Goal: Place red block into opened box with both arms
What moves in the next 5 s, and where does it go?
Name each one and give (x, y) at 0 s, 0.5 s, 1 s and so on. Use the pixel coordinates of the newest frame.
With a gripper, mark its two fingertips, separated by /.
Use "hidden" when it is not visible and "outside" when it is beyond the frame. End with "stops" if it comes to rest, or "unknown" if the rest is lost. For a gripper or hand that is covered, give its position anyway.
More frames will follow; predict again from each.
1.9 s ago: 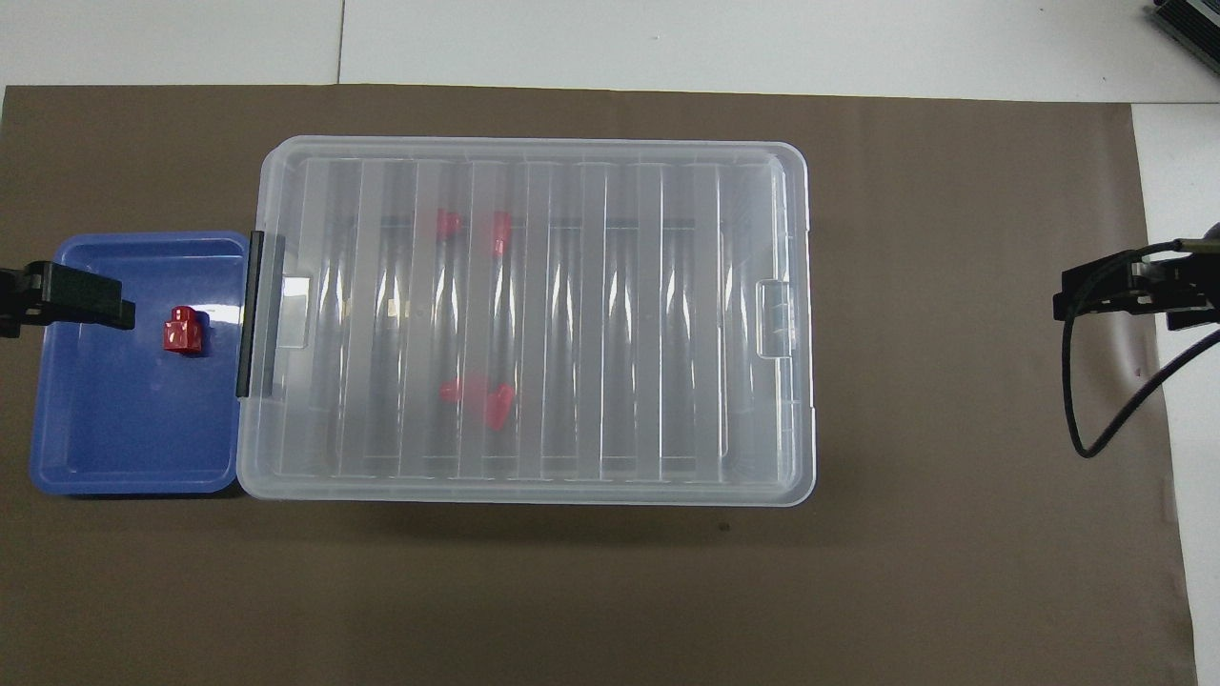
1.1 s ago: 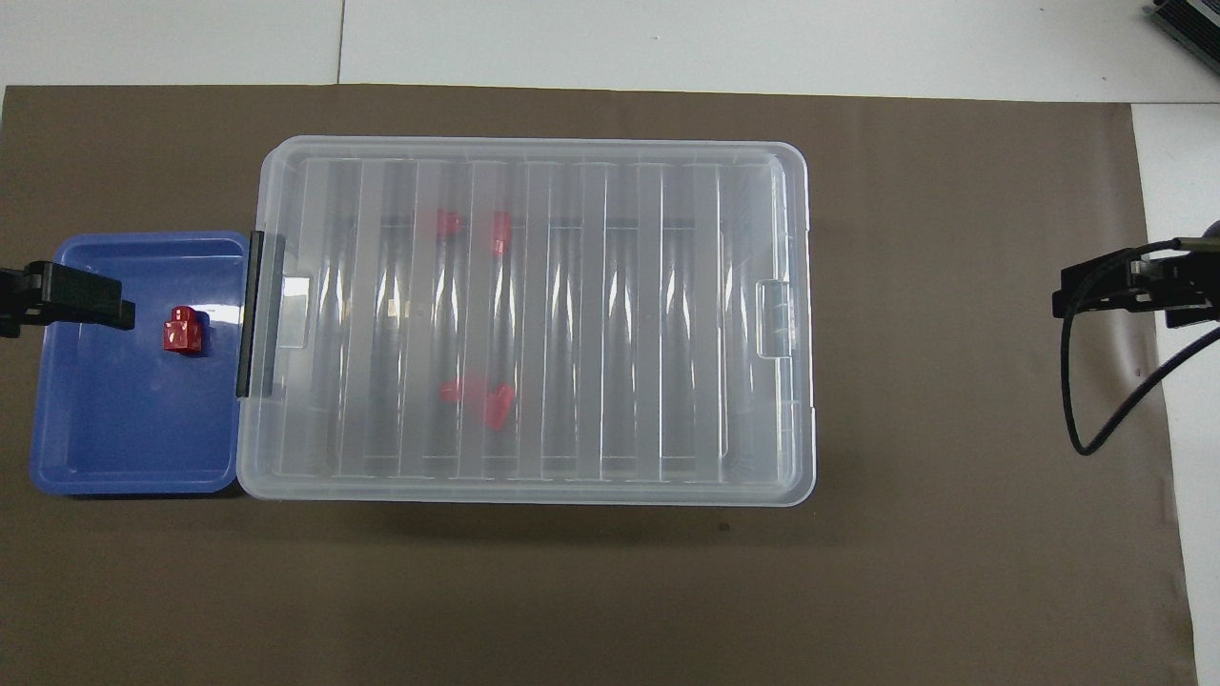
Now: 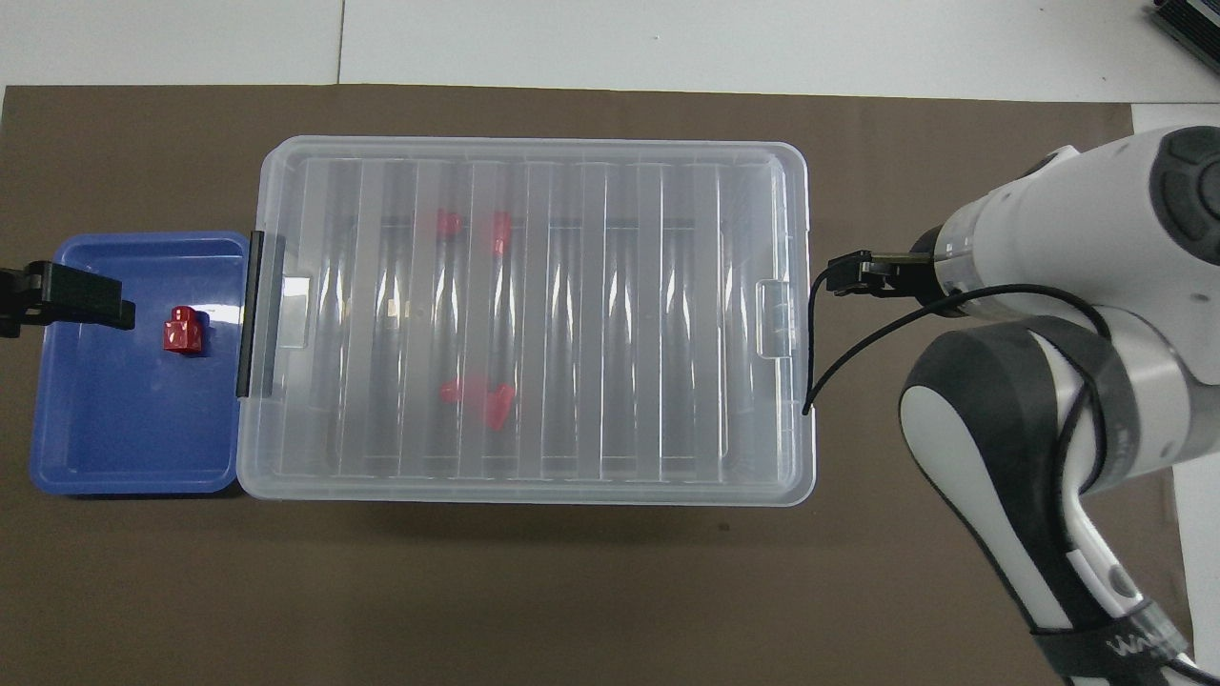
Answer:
clear ribbed plastic lid: (532, 320) (532, 320) (532, 320) (582, 318) (637, 320) (691, 322) (730, 324) (741, 324) stops
robot's left gripper: (120, 314)/(12, 323) (120, 314)/(12, 323) (120, 314)/(12, 323) (120, 314)/(12, 323) (121, 312)/(12, 321) (120, 301)/(12, 311) (146, 293)/(47, 303) (148, 311)/(56, 312) (141, 355)/(60, 351) (185, 352)/(110, 346) (199, 347)/(128, 333)
robot's right gripper: (930, 292)/(844, 285) (862, 292)/(784, 287) (868, 299)/(790, 292) (921, 287)/(844, 281) (970, 287)/(893, 287) (1022, 289)/(945, 295) (1059, 290)/(982, 300) (1073, 291)/(997, 302) (1078, 298)/(995, 304) (1135, 298)/(1038, 298) (1163, 299)/(1057, 295)

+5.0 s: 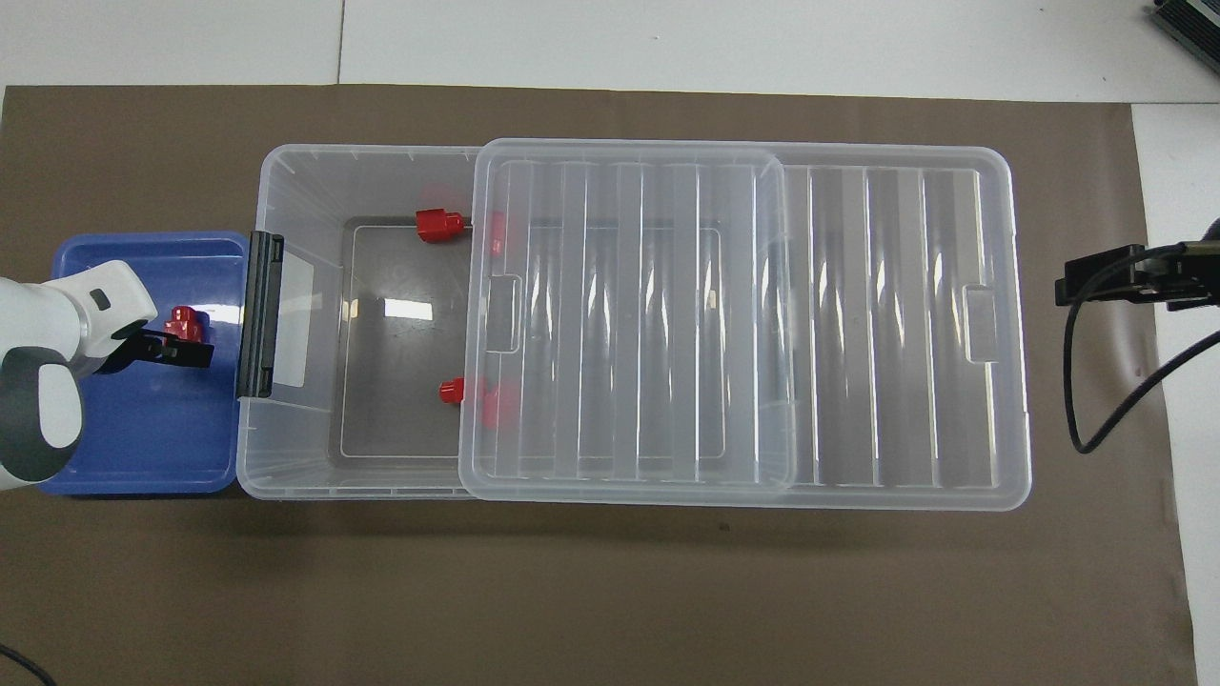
red block: (183, 332) (183, 332) (183, 332) (186, 330) (146, 317) (179, 298) (281, 290) (351, 293) (356, 295) hidden hidden
robot's left gripper: (200, 349)/(129, 335) (191, 338)/(120, 328) (208, 340)/(138, 336) (200, 339)/(170, 337) (175, 336)/(148, 335) (129, 306)/(98, 310) (310, 292)/(279, 300) (377, 301)/(350, 309) (385, 306)/(359, 310) (412, 312)/(387, 314) (407, 305)/(383, 308)

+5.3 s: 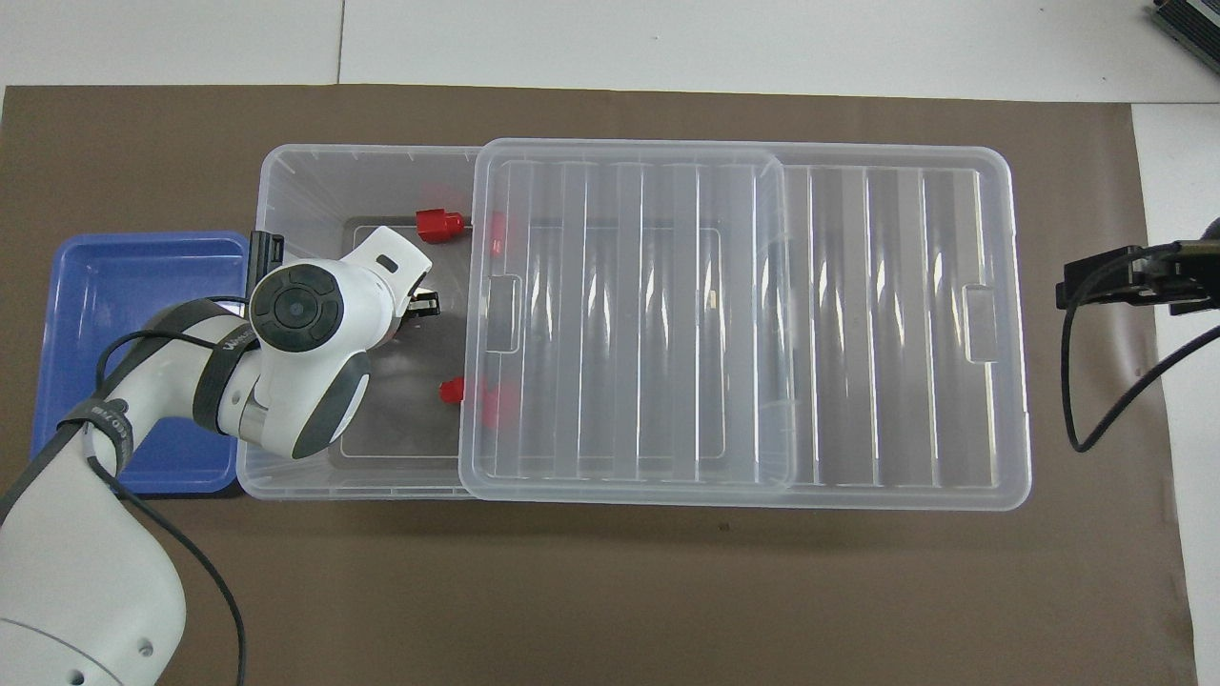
clear ribbed plastic lid: (743, 324) (743, 324) (743, 324) (743, 324) (743, 324) (743, 324) (743, 324) (743, 324) (715, 323) (675, 322) (617, 320)
robot's left gripper: (407, 304)/(383, 307) (406, 301)/(368, 306) (416, 302)/(350, 311) (410, 300)/(342, 310) (419, 309)/(348, 319) (403, 321)/(328, 331) (372, 324)/(287, 339) (190, 329)/(83, 334) (107, 337)/outside (102, 328)/outside (128, 328)/(19, 322)
robot's right gripper: (1173, 301)/(1064, 296) (1173, 300)/(1065, 295) (1175, 299)/(1067, 293) (1191, 300)/(1083, 291) (1154, 280)/(1087, 272) (1100, 263)/(1099, 263) (1077, 262)/(1077, 262) (1051, 267)/(1050, 267) (1013, 266)/(1012, 266) (959, 269)/(959, 269) (898, 276)/(897, 276)

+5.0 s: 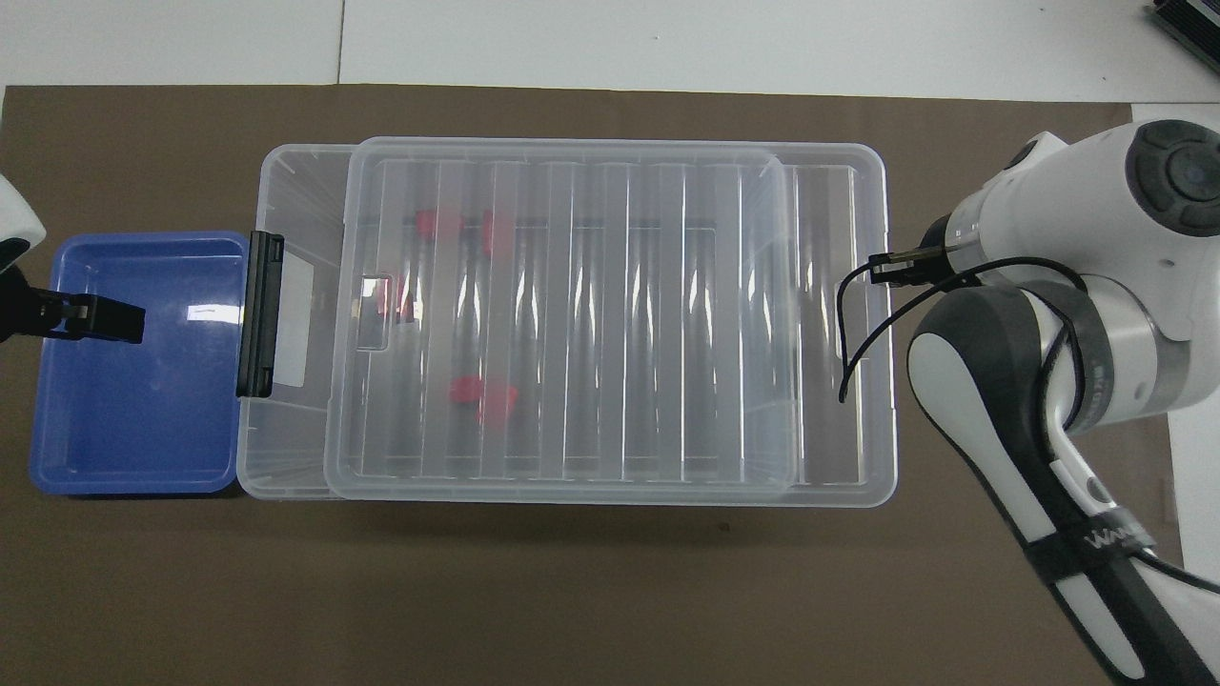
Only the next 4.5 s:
clear ribbed plastic lid: (614, 320) (576, 320) (558, 320) (544, 320) (534, 320) stops
robot's left gripper: (129, 328)/(21, 321) (160, 324)/(60, 317) (165, 319)/(65, 311) (154, 306)/(51, 298) (139, 304)/(34, 297) (118, 301)/(8, 294) (125, 301)/(16, 293) (98, 301)/outside stops
robot's right gripper: (895, 277)/(895, 277) (860, 284)/(859, 284) (843, 288)/(842, 288) (830, 291)/(830, 292) (822, 294)/(821, 294) (865, 280)/(832, 284) (1022, 262)/(935, 259) (1154, 270)/(1051, 263) (1164, 308)/(1057, 303) (1176, 316)/(1065, 312)

